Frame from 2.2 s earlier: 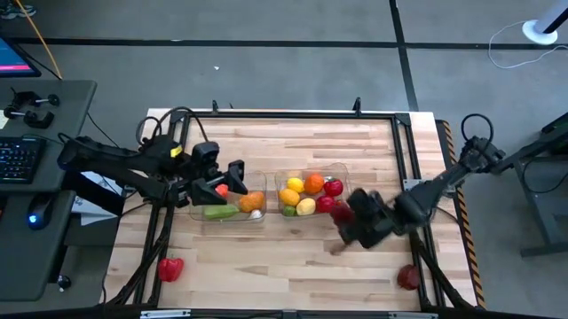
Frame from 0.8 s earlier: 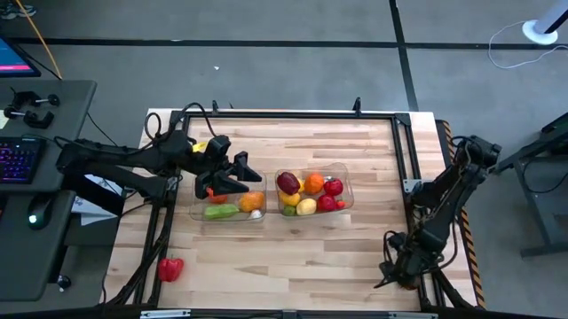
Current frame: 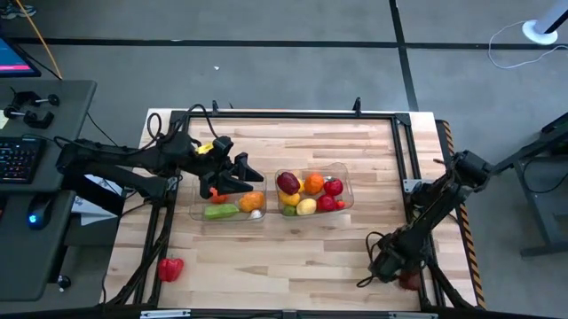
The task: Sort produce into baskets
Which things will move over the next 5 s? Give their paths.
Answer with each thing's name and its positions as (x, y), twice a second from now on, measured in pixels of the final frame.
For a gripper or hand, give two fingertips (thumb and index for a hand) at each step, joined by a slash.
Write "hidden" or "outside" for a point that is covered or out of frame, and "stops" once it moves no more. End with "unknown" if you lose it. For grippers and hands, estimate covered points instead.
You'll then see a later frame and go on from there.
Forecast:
dark red round fruit: (409, 280) (411, 289) (412, 292) (412, 295) (405, 291) (354, 264) (292, 243) (257, 241) (255, 242) (257, 243) (263, 245)
robot's left gripper: (264, 180)/(254, 189) (264, 180)/(255, 189) (264, 180)/(255, 189) (265, 181)/(256, 190) (265, 181)/(258, 191) (266, 180)/(259, 189) (266, 181)/(259, 190) (251, 230)/(251, 240) (246, 238)/(250, 252) (247, 234)/(254, 248) (261, 235)/(263, 251)
robot's right gripper: (400, 279)/(418, 267) (402, 282)/(412, 274) (400, 285)/(409, 278) (415, 296)/(416, 295) (424, 299)/(424, 299) (382, 286)/(382, 286) (343, 266)/(343, 266) (323, 238)/(323, 238) (323, 230)/(326, 225) (325, 230)/(332, 216) (324, 230)/(332, 216)

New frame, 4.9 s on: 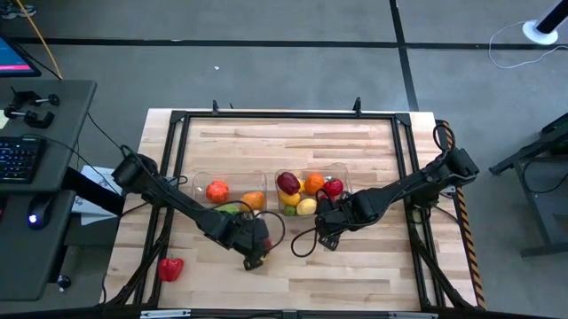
dark red round fruit: (262, 245) (270, 245) (280, 245) (291, 245) (295, 244) (295, 242) (295, 240) hidden hidden hidden hidden
robot's left gripper: (256, 235)/(261, 249) (270, 238)/(264, 253) (270, 244)/(269, 244) (268, 246)/(268, 247) (261, 233)/(261, 233) (256, 227)/(256, 227) (260, 226)/(260, 226) stops
robot's right gripper: (324, 230)/(332, 216) (322, 231)/(330, 217) (321, 230)/(329, 217) (314, 240)/(320, 226) (297, 255)/(293, 238) (298, 244)/(302, 229) (292, 247)/(295, 231) (293, 250)/(296, 234) (301, 254)/(303, 238) (301, 250)/(302, 239) (297, 234)/(297, 222)

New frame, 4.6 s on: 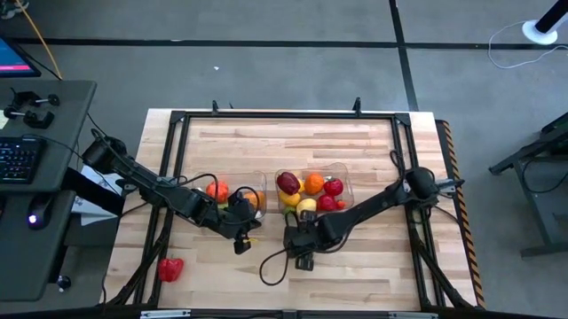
robot's left gripper: (260, 225)/(260, 225) (260, 225)/(260, 225) (262, 226)/(262, 226) (264, 223)/(264, 223) (267, 219)/(267, 219) (267, 218)/(267, 218) (248, 225)/(248, 225) (198, 271)/(198, 275) (172, 268)/(172, 271) (157, 268)/(157, 268) (163, 273)/(163, 273)
robot's right gripper: (299, 249)/(301, 238) (297, 228)/(298, 215) (311, 200)/(317, 189) (305, 199)/(312, 188) (304, 197)/(313, 186) (304, 197)/(315, 182) (303, 199)/(314, 179) (306, 199)/(317, 179) (306, 194)/(318, 174) stops

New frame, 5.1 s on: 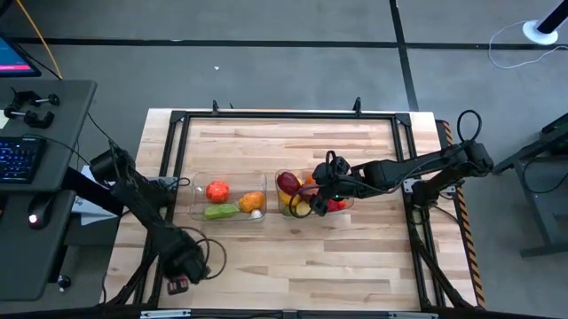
red bell pepper: (178, 277) (213, 266) (234, 259) (234, 259) (237, 256) (245, 248) (251, 233) (247, 197) (234, 191) (232, 195) (232, 197)
human hand: outside outside outside outside outside outside outside outside (452, 56)/(445, 59) (493, 116)/(486, 118) (518, 197)/(508, 198)
robot's left gripper: (169, 273)/(169, 273) (223, 263)/(223, 263) (218, 270)/(218, 272) (221, 252)/(231, 263) (224, 251)/(237, 259) (234, 248)/(247, 256) (247, 235)/(253, 240) (233, 183)/(237, 188) (224, 175)/(233, 189) (239, 178)/(243, 193) (259, 178)/(259, 178)
robot's right gripper: (306, 194)/(318, 174) (306, 195)/(318, 175) (306, 195)/(318, 175) (308, 195)/(320, 174) (311, 196)/(324, 176) (310, 197)/(323, 179) (309, 197)/(321, 179) (306, 196)/(320, 179) (305, 196)/(319, 179) (319, 192)/(329, 174) (334, 203)/(341, 186)

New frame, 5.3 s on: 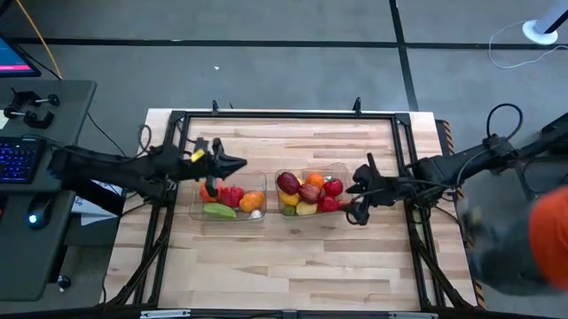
robot's left gripper: (248, 163)/(248, 163) (228, 164)/(228, 164) (226, 170)/(226, 170) (226, 171)/(226, 171) (226, 171)/(226, 171) (226, 171)/(226, 171) (226, 171)/(226, 171) (226, 171)/(226, 171) (223, 176)/(223, 176) stops
robot's right gripper: (337, 207)/(345, 192) (367, 190)/(367, 189) (373, 192)/(373, 192) (356, 193)/(356, 193) (362, 180)/(362, 180) (356, 181)/(356, 181) stops

